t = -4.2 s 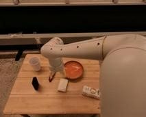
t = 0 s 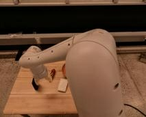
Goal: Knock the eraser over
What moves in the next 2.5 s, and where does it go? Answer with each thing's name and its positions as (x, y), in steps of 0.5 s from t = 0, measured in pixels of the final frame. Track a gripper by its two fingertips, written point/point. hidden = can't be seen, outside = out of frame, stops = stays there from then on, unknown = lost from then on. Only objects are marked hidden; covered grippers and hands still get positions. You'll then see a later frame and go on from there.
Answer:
black eraser: (35, 84) (35, 84) (35, 84) (35, 84) (33, 84) (30, 84)
robot's right gripper: (37, 84)/(52, 80) (37, 84)/(51, 80) (37, 84)/(51, 80) (36, 84)/(50, 79) (33, 84)/(47, 79) (28, 87)/(42, 81)

